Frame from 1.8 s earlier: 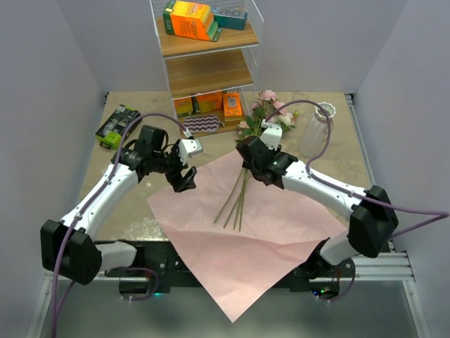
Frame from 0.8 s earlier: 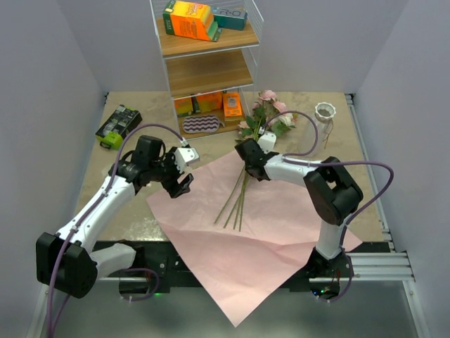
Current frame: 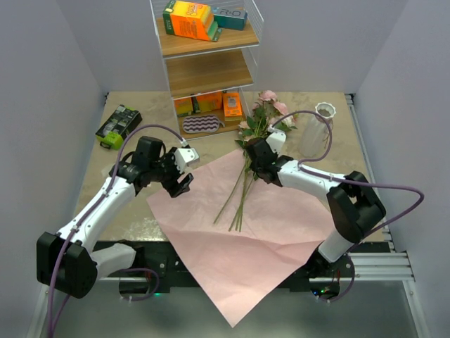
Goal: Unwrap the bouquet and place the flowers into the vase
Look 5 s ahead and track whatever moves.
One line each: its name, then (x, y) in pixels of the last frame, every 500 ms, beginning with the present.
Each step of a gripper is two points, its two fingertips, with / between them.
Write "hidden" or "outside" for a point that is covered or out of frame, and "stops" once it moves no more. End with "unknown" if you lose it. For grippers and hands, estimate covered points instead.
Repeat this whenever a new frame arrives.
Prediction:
white rose stem: (264, 161) (264, 161) (264, 161) (271, 149) (267, 164) (266, 169) (266, 169) (266, 170) (270, 159) (313, 77) (362, 46)
robot's right gripper: (258, 162)/(260, 163) (256, 166)/(261, 167) (259, 166)/(261, 166) (266, 153)/(266, 153) (286, 110)/(286, 110) (258, 152)/(273, 154) (266, 156)/(276, 159) (266, 160)/(272, 161) (273, 145)/(274, 145) (304, 83)/(305, 83) (359, 42)/(360, 42)

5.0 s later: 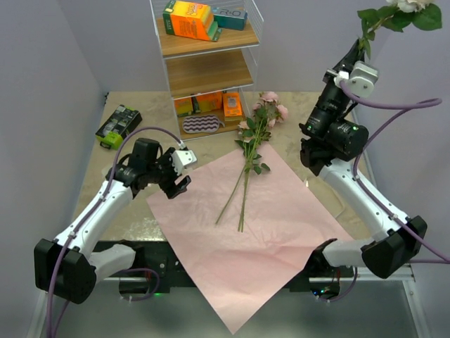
white rose stem: (366, 44) (379, 40) (378, 47) (372, 56) (360, 68) (342, 81) (328, 90) (330, 96) (330, 103) stops
robot's left gripper: (177, 171)/(186, 189) (178, 168)/(187, 186) (177, 166)/(186, 184) (175, 165)/(185, 183) (174, 161)/(185, 180) (173, 162)/(183, 181) (173, 161)/(183, 180) (173, 154)/(185, 173) (170, 148)/(186, 167) (169, 148)/(185, 168) (168, 155)/(183, 174)
robot's right gripper: (362, 39)/(363, 40) (390, 22)/(391, 23) (388, 21)/(389, 22) (367, 38)/(387, 49) (344, 45)/(367, 52) (335, 76)/(360, 84) (342, 58)/(372, 68) (338, 47)/(358, 44) (206, 103)/(227, 91) (216, 151)/(236, 145) (242, 155)/(254, 154)

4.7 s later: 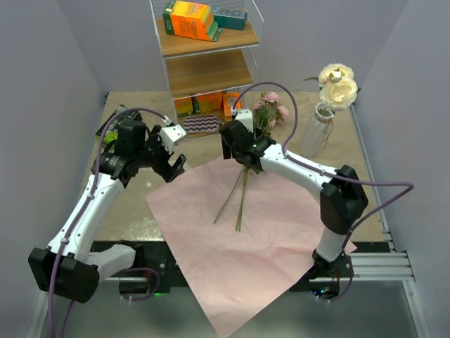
large pink rose stem: (255, 150) (255, 149) (255, 148) (255, 146) (251, 137) (250, 151) (249, 188) (244, 192) (236, 189) (227, 162) (269, 77)
robot's left gripper: (168, 150)/(184, 170) (167, 156)/(182, 175) (166, 158)/(181, 178) (166, 159)/(180, 179) (166, 159)/(180, 179) (166, 159)/(180, 179) (166, 159)/(180, 179) (165, 159)/(180, 179) (165, 159)/(179, 180) (165, 159)/(179, 180) (166, 156)/(181, 177)
robot's right gripper: (231, 150)/(253, 148) (249, 154)/(257, 154) (249, 154)/(257, 154) (252, 152)/(252, 152) (246, 138)/(246, 138) (246, 153)/(246, 153) (247, 192)/(247, 192) (235, 195)/(240, 193) (232, 190)/(235, 189) (224, 167)/(224, 167) (262, 76)/(263, 76)

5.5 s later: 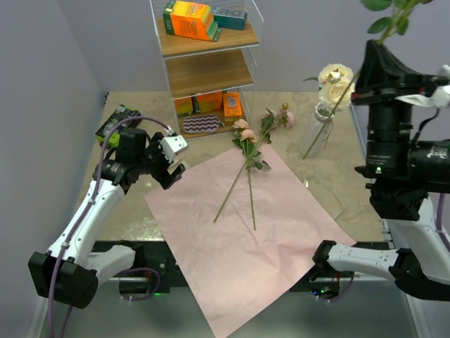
white rose stem: (330, 103) (330, 103) (330, 101) (326, 94) (322, 86) (319, 84) (319, 84) (320, 85) (318, 85) (316, 87) (323, 94)
large pink rose stem: (376, 46) (415, 62) (384, 41) (376, 37) (369, 33) (363, 36) (360, 41) (358, 46) (366, 51) (385, 60) (394, 81)
robot's left gripper: (167, 156)/(181, 177) (168, 156)/(182, 177) (167, 153)/(181, 174) (162, 145)/(176, 163) (157, 143)/(171, 162) (152, 143)/(166, 161) stops
robot's right gripper: (374, 37)/(374, 37) (417, 51)/(417, 51) (386, 32)/(387, 32) (375, 21)/(375, 21) (367, 25)/(367, 25) (363, 38)/(363, 38) (363, 45)/(366, 47) (349, 63)/(361, 68) (341, 69)/(358, 74) (319, 88)/(346, 91) (320, 103)/(349, 105)

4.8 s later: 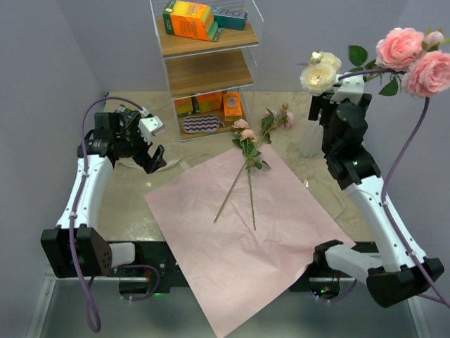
white rose stem: (321, 93) (327, 97) (314, 81) (303, 80) (292, 71) (298, 74) (303, 75) stops
large pink rose stem: (389, 72) (406, 100) (386, 122) (384, 121) (381, 111) (388, 152) (393, 167) (396, 161) (396, 163) (400, 155) (392, 164)
robot's right gripper: (321, 99)/(351, 102) (323, 104)/(345, 105) (304, 82)/(327, 79) (289, 71)/(307, 66) (260, 54)/(279, 44) (284, 40)/(306, 32) (293, 46)/(318, 44) (307, 8)/(334, 9) (288, 36)/(308, 28) (270, 113)/(279, 101) (268, 165)/(277, 157)

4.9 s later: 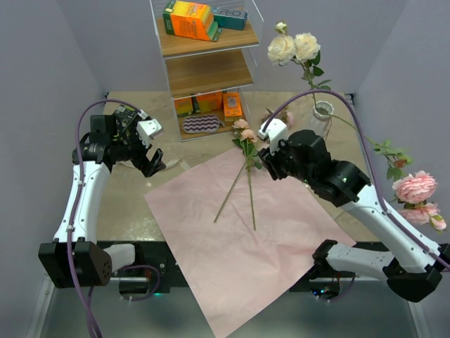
large pink rose stem: (392, 164) (392, 160) (393, 157) (405, 148) (405, 155) (400, 165) (403, 160) (407, 157) (410, 157) stops
robot's right gripper: (263, 162)/(271, 154) (303, 156)/(312, 154) (340, 147)/(351, 148) (368, 116)/(383, 118) (345, 102)/(365, 103) (330, 140)/(349, 143) (347, 153)/(367, 159) (371, 125)/(391, 130) (374, 113)/(397, 118) (348, 119)/(373, 124) (326, 148)/(353, 156)

